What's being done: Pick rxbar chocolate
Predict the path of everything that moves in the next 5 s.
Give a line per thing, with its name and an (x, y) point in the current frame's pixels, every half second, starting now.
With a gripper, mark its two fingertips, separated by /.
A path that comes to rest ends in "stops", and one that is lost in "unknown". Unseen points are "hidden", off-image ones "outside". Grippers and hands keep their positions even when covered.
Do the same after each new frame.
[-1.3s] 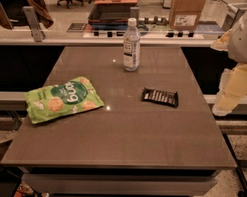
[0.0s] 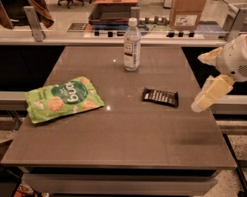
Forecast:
black chocolate RXBAR: (160, 97) (160, 97) (160, 97) (160, 97) (160, 97) (159, 98) (158, 99) (157, 100) (157, 100) (157, 100) (157, 92)
robot gripper: (198, 58)/(193, 109) (190, 63)/(183, 110) (181, 69)/(173, 112) (173, 75)/(166, 115) (167, 81)/(159, 117) (162, 85)/(155, 115) (158, 89)/(153, 108) (155, 91)/(152, 104) (155, 91)/(152, 104) (155, 91)/(152, 104) (155, 83)/(152, 96)

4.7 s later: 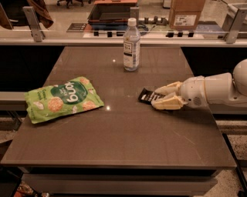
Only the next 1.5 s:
black chocolate RXBAR: (157, 100) (158, 88) (158, 75) (159, 67)
robot gripper: (155, 91)/(152, 104) (156, 78)/(152, 92) (156, 66)/(153, 80) (156, 57)/(153, 72)

